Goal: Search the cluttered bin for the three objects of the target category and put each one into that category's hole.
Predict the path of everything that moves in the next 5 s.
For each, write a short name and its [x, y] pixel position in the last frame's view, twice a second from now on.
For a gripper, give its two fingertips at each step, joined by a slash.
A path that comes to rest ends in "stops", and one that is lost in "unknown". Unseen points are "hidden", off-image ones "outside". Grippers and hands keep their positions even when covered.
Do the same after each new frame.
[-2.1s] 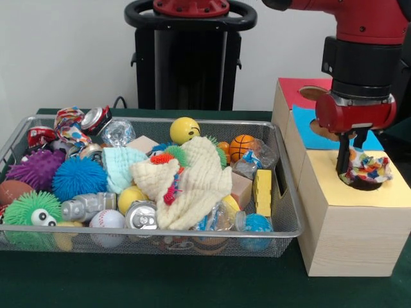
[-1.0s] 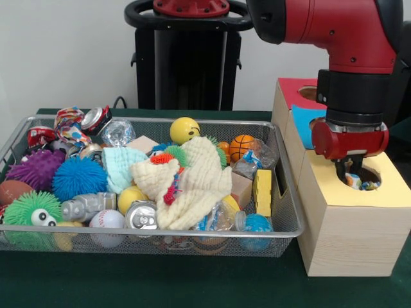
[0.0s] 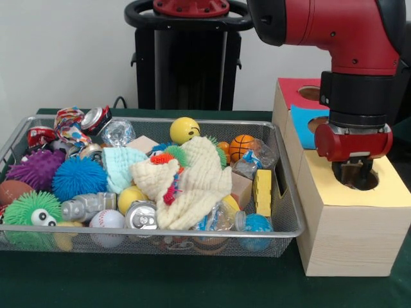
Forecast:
colorful polka-dot cloth: hidden hidden hidden [359, 187] [362, 167] [358, 155] [350, 157] [352, 171] [361, 177] [365, 178] [364, 179]
gripper: [352, 200]/[338, 201] [340, 201]/[340, 201] [340, 199]/[340, 199] [345, 177]/[345, 177] [346, 151]/[346, 151] [342, 131]/[342, 131] [327, 142]/[327, 142] [332, 166]/[332, 166] [348, 169]/[348, 169] [352, 169]/[352, 169] [349, 184]/[349, 184]

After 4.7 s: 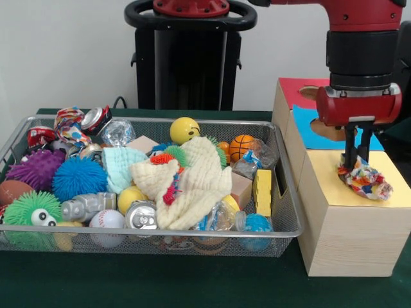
colorful polka-dot cloth: [365, 178] [363, 180] [363, 185] [362, 189] [363, 189] [362, 187] [360, 183] [360, 183] [361, 186] stops
gripper: [352, 169]/[352, 169] [349, 184]/[349, 184] [349, 197]/[349, 197] [350, 205]/[350, 205] [363, 205]/[349, 206] [361, 204]/[347, 205] [359, 187]/[343, 187] [359, 177]/[343, 177] [362, 187]/[341, 188] [364, 187]/[342, 187] [364, 180]/[343, 180]

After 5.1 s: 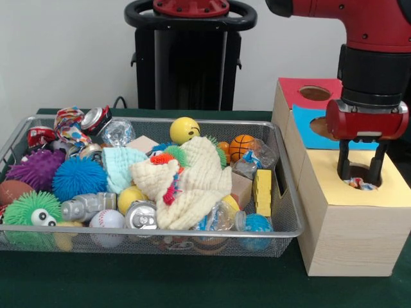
gripper: [364, 180]/[343, 180] [364, 179]/[343, 179] [365, 175]/[343, 175] [365, 172]/[344, 172] [351, 166]/[351, 166] [344, 155]/[344, 155] [332, 137]/[332, 137] [291, 118]/[291, 118] [206, 101]/[206, 101] [130, 81]/[130, 81] [102, 79]/[102, 79]

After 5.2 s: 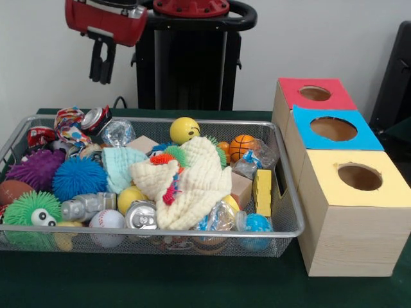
gripper: [94, 80]/[94, 80] [68, 100]/[68, 100] [66, 122]/[66, 122] [94, 132]/[67, 129] [110, 133]/[84, 132] [106, 132]/[80, 131] [102, 133]/[77, 131] [109, 143]/[86, 143] [103, 141]/[81, 142] [79, 133]/[56, 132] [83, 140]/[61, 140]

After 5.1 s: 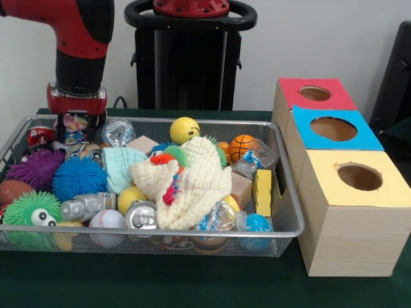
colorful polka-dot cloth: [74, 129] [75, 134] [73, 138] [73, 135] [81, 129] [102, 129] [125, 126] [160, 112] [207, 107] [278, 107] [329, 108]
crushed red and black can: [95, 120] [96, 119] [97, 119] [97, 120] [97, 127] [95, 135] stops
gripper: [84, 142]/[63, 143] [77, 154]/[61, 154] [69, 156]/[69, 156] [67, 150]/[67, 150] [75, 139]/[75, 139] [97, 142]/[97, 142] [116, 137]/[116, 137] [148, 124]/[148, 124] [200, 120]/[200, 120] [275, 120]/[275, 120] [328, 121]/[328, 121]

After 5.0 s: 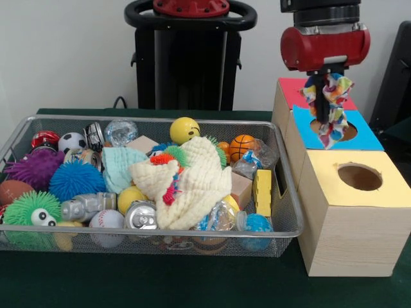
colorful polka-dot cloth: [329, 108] [334, 130] [327, 149] [337, 154] [360, 154] [359, 158] [350, 159] [341, 160] [344, 160] [363, 160] [369, 159]
gripper: [328, 121]/[328, 121] [332, 142]/[332, 142] [319, 163]/[319, 163] [334, 169]/[334, 169] [360, 165]/[360, 165] [358, 169]/[358, 169] [339, 174]/[339, 174] [333, 176]/[333, 176] [335, 176]/[335, 176] [355, 174]/[355, 174] [366, 170]/[366, 170]

